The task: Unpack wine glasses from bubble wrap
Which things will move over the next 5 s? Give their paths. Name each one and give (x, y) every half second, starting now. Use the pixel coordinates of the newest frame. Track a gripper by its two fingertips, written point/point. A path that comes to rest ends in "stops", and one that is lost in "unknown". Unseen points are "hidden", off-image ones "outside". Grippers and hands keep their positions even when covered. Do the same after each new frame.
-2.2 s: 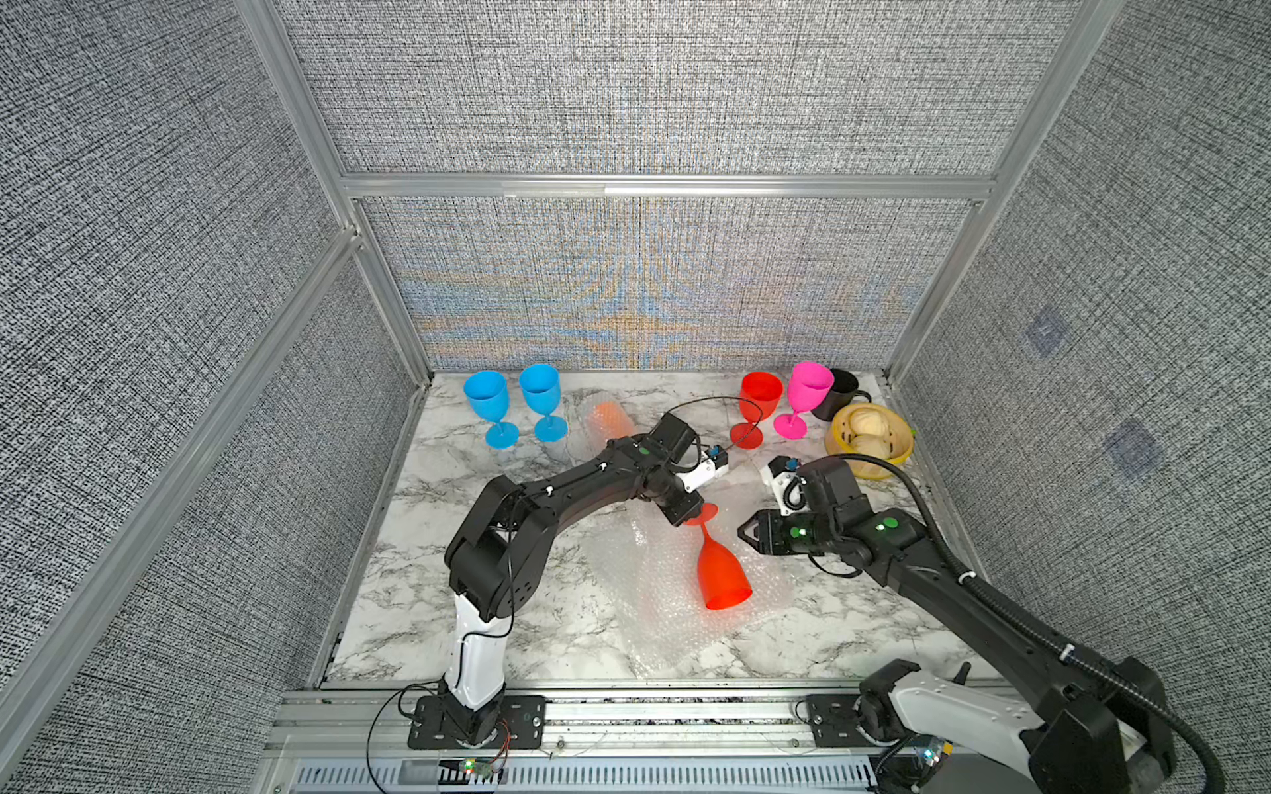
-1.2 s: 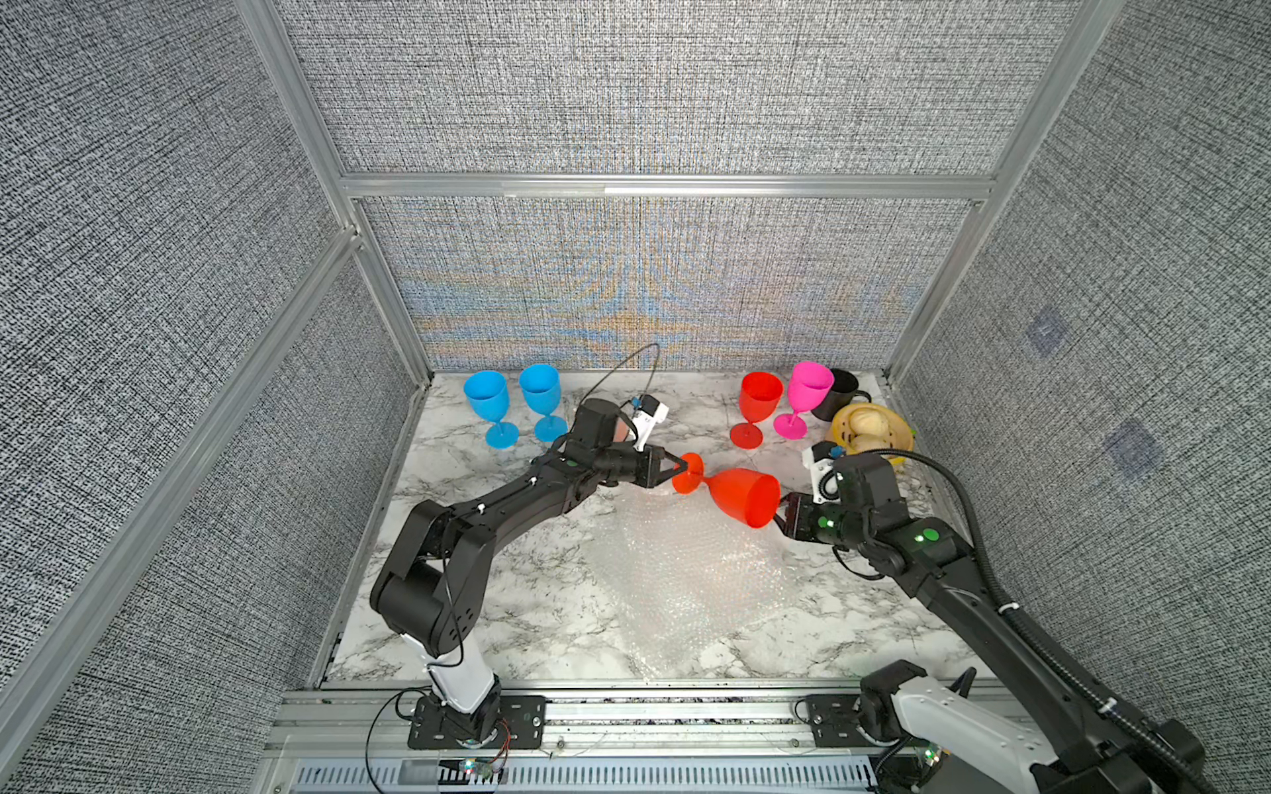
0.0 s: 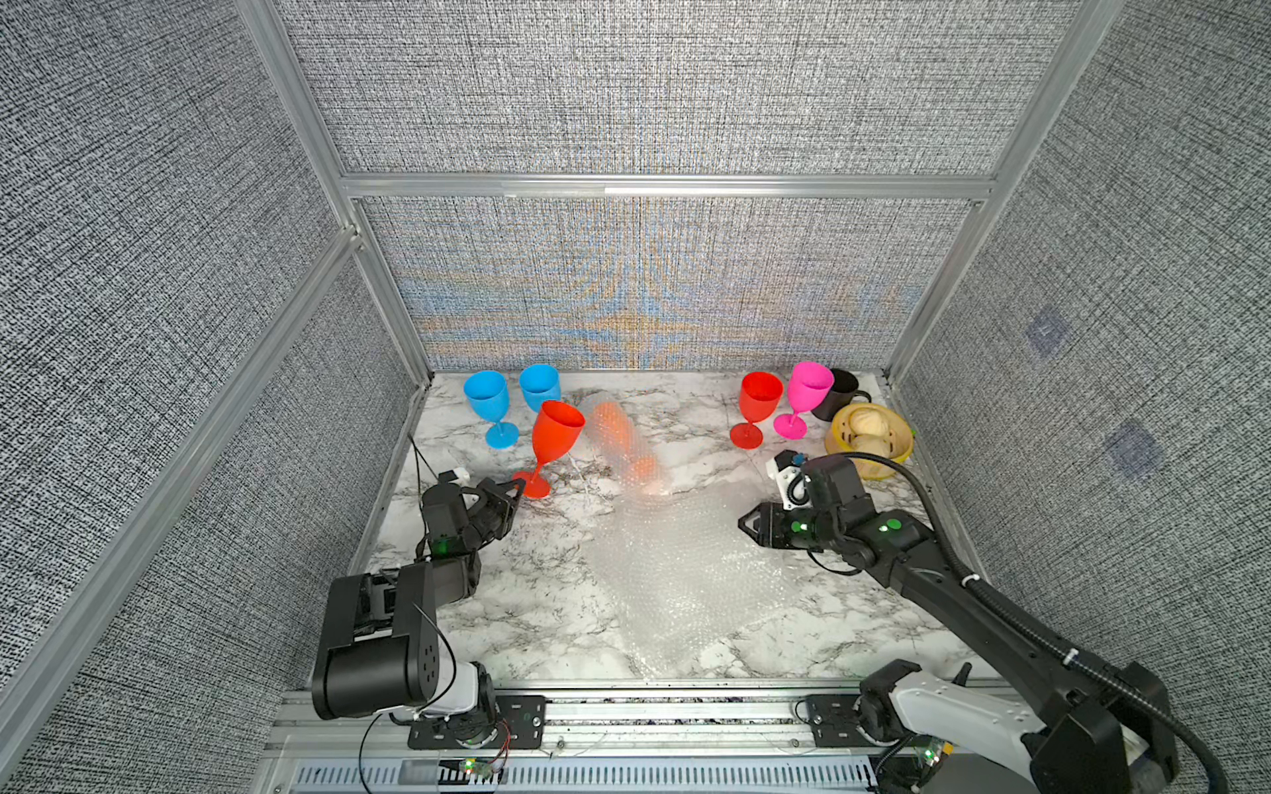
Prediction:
red wine glass: (550, 443) (542, 449) (533, 456) (524, 463) (515, 452) (517, 443) (531, 443) (537, 447) stops
robot's left gripper: (523, 483)/(523, 482) (514, 509)/(514, 508) (515, 508)/(515, 507) (513, 506)/(513, 504) (509, 494)/(510, 490) (511, 487)/(512, 482) (514, 492)/(516, 486) (532, 470)/(543, 455) (566, 445)/(587, 441) (570, 462)/(590, 462) (578, 464)/(582, 464)
robot's right gripper: (739, 523)/(753, 525) (730, 497)/(745, 498) (733, 509)/(748, 509) (721, 504)/(736, 504) (711, 504)/(726, 504) (706, 506)/(721, 505) (702, 506)/(717, 505) (702, 509)/(716, 508) (706, 508)/(721, 507) stops

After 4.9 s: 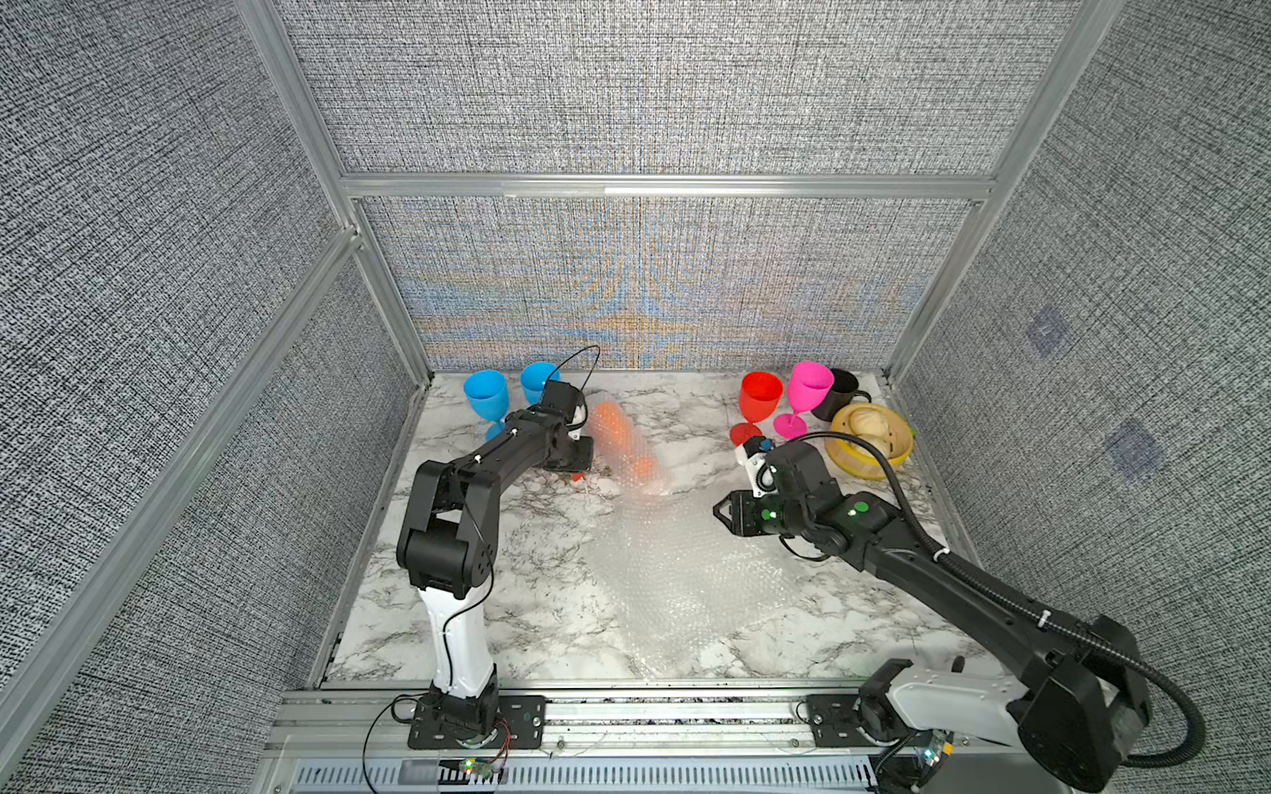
robot's left gripper: (576, 462)/(583, 463) (578, 465)/(579, 465) (567, 484)/(568, 484) (558, 480)/(559, 481) (555, 482)/(555, 482) (556, 482)/(557, 483) (559, 484)/(560, 486) (564, 488)/(568, 493) (567, 488)/(573, 496) (569, 489)/(576, 499) (564, 486)/(568, 491)
robot's right gripper: (714, 511)/(729, 510) (716, 505)/(731, 504) (713, 486)/(728, 484) (713, 484)/(728, 482) (710, 481)/(724, 479) (708, 470)/(722, 468) (712, 470)/(727, 468) (715, 469)/(730, 467) stops

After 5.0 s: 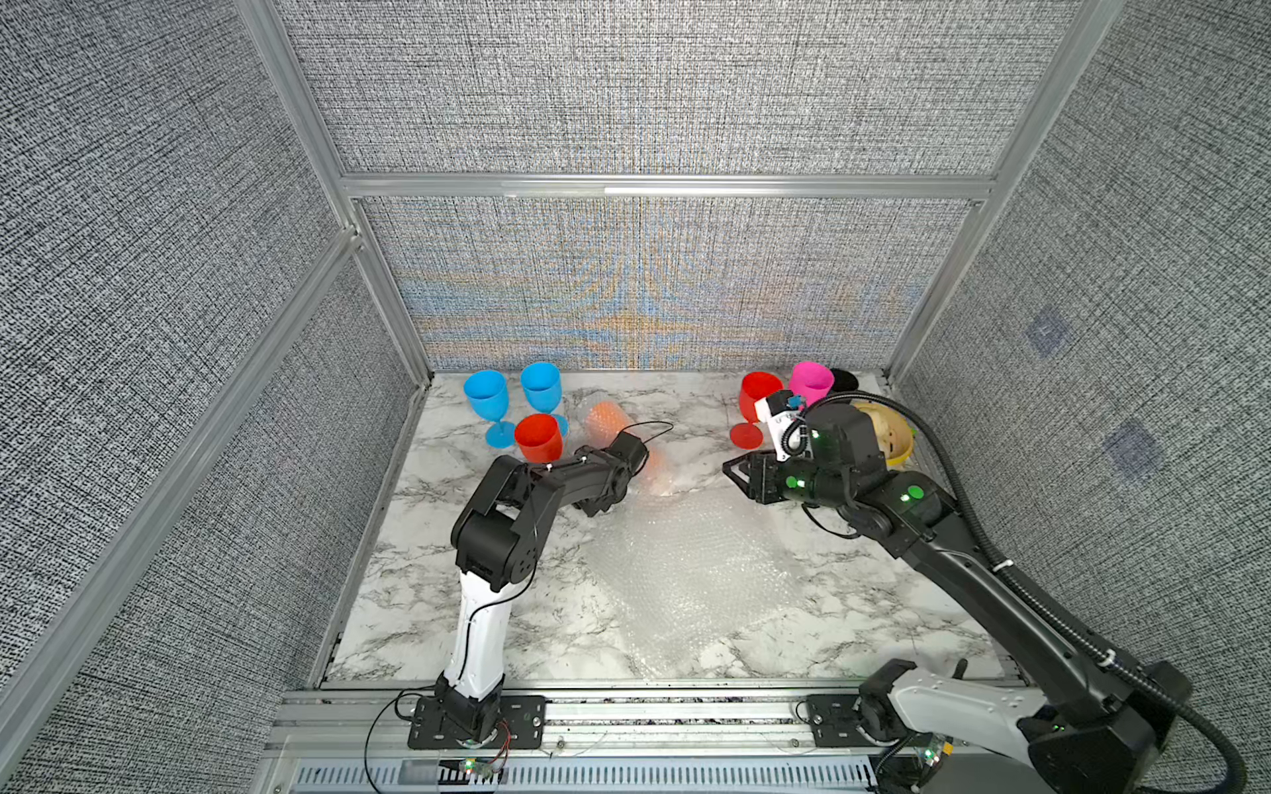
red wine glass: (542, 453) (508, 433) stops
orange wine glass: (628, 441) (628, 441) (628, 441) (628, 441) (628, 441) (628, 441) (632, 442) (643, 423) (661, 468) (677, 546) (687, 548)
clear bubble wrap: (630, 445) (630, 445) (630, 445) (630, 445) (630, 445) (630, 445) (634, 445) (647, 427) (665, 476) (677, 554) (688, 557)
robot's left gripper: (564, 487)/(568, 492) (560, 483)/(567, 491) (575, 475)/(586, 484) (590, 442)/(634, 447) (590, 430)/(629, 403) (589, 438)/(621, 408) (599, 435)/(627, 411) (607, 411)/(630, 391) (622, 432)/(653, 412) (645, 522)/(678, 508) (652, 522)/(699, 507)
robot's right gripper: (724, 467)/(738, 465) (725, 464)/(740, 462) (726, 466)/(742, 465) (725, 466)/(740, 465) (728, 464)/(744, 463) (729, 464)/(745, 463) (729, 471)/(745, 470) (737, 461)/(753, 460) (760, 470)/(777, 468) (745, 508)/(761, 507) (717, 529)/(737, 527)

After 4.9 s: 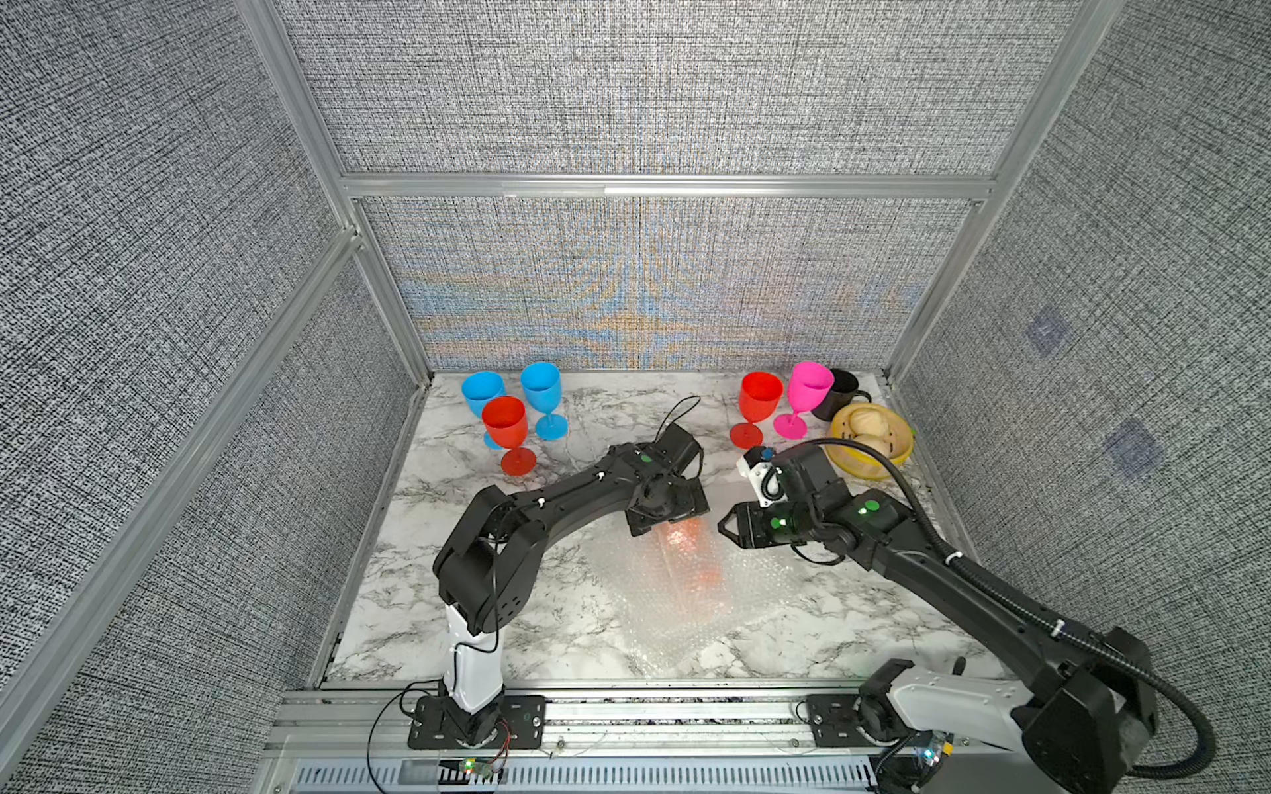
robot's left gripper: (652, 526)/(699, 510) (629, 519)/(674, 496) (573, 521)/(615, 491) (575, 533)/(617, 505) (608, 536)/(648, 518) (656, 557)/(687, 548) (680, 553)/(681, 553) (661, 556)/(662, 555) (651, 560)/(652, 560) stops
robot's right gripper: (719, 527)/(737, 525) (697, 536)/(720, 528) (649, 549)/(674, 537) (673, 550)/(699, 538) (706, 541)/(707, 541) (705, 541)/(706, 541) (713, 539)/(713, 539) (726, 539)/(726, 539) (741, 543)/(741, 544) (738, 530)/(756, 532) (697, 530)/(720, 526)

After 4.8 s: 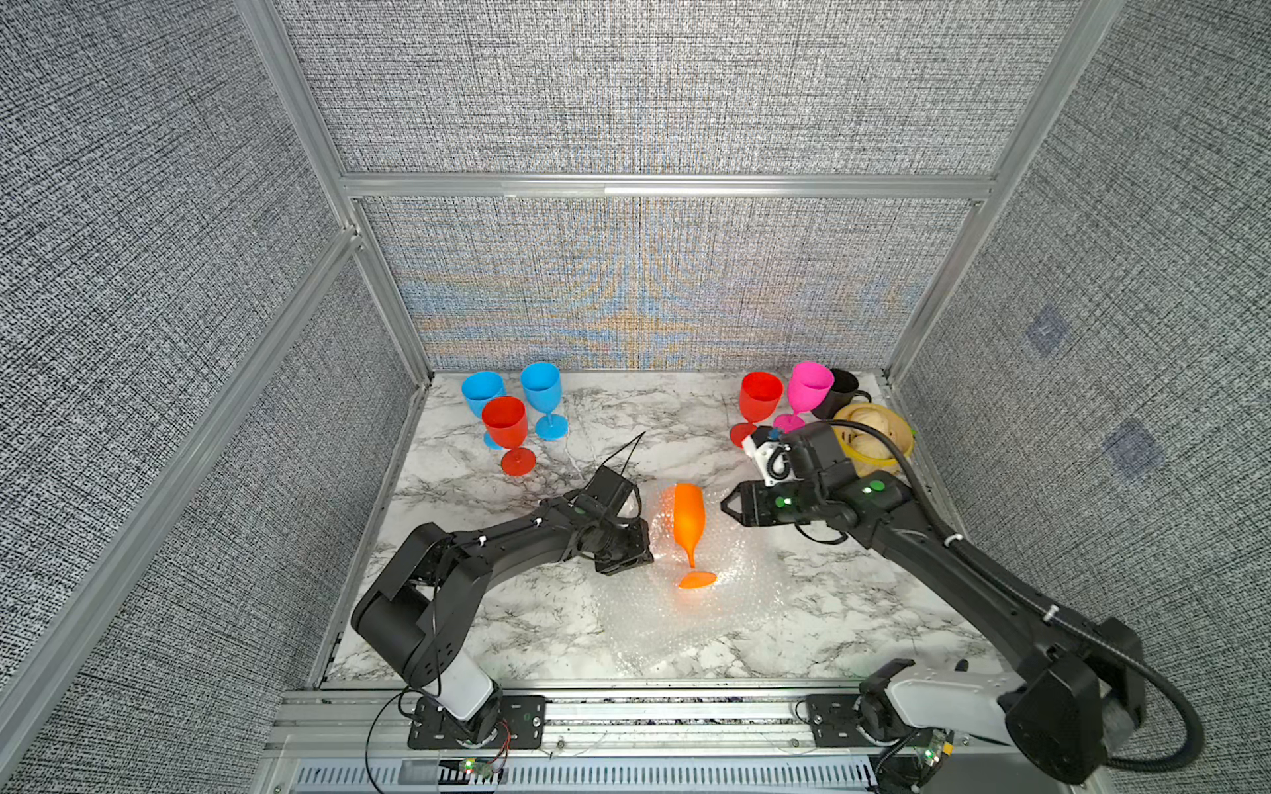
orange wine glass: (691, 532) (693, 532) (693, 532) (687, 528) (677, 526) (679, 514) (683, 499) (688, 464) (702, 463) stops
robot's left gripper: (651, 560)/(652, 560) (625, 549)/(652, 540) (580, 534)/(610, 525) (602, 500)/(631, 487) (620, 524)/(641, 504) (612, 529)/(634, 508) (630, 540)/(646, 522) (673, 533)/(683, 515) (678, 510)/(681, 492) (683, 514)/(686, 497) (688, 496)/(688, 495)
robot's right gripper: (723, 506)/(743, 505) (684, 548)/(708, 543) (688, 560)/(709, 555) (694, 552)/(700, 550) (683, 554)/(689, 551) (689, 541)/(691, 540) (691, 529)/(693, 528) (687, 491)/(689, 489) (702, 490)/(704, 489) (697, 481)/(700, 480) (694, 480)/(696, 479)

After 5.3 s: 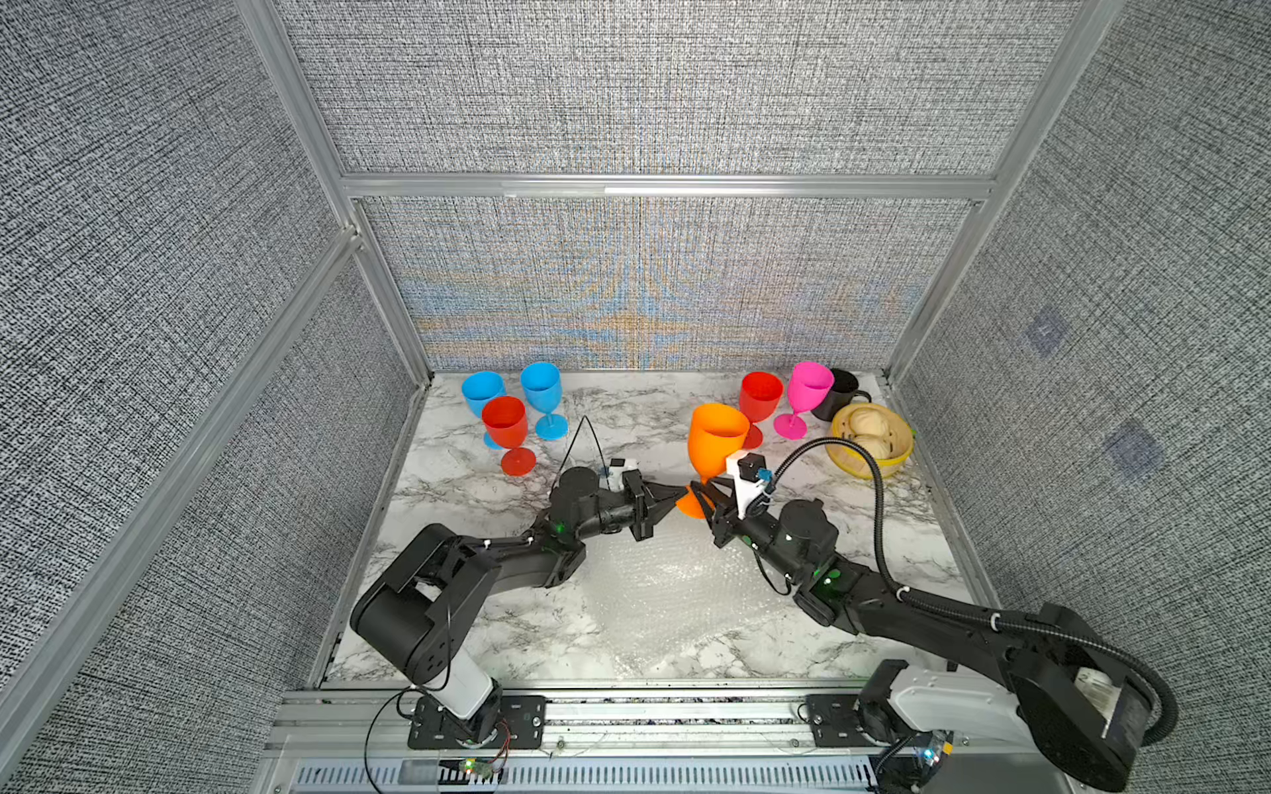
orange wine glass: (711, 455) (683, 417) (671, 411) (663, 409) (657, 414) (652, 420) (651, 423) stops
robot's left gripper: (687, 494)/(687, 493) (654, 452)/(654, 452) (634, 445)/(634, 444) (631, 439)/(631, 438) (633, 444)/(633, 444) (632, 453)/(634, 448) (628, 457)/(633, 447) (616, 462)/(626, 449) (600, 443)/(612, 430) (572, 461)/(595, 454) (499, 506)/(554, 516)
robot's right gripper: (691, 483)/(700, 477) (695, 504)/(719, 484) (703, 521)/(726, 499) (707, 527)/(729, 505) (706, 527)/(728, 504) (706, 527)/(728, 504) (707, 524)/(730, 502) (710, 519)/(734, 498) (714, 514)/(738, 494) (721, 517)/(763, 483) (789, 505)/(843, 493)

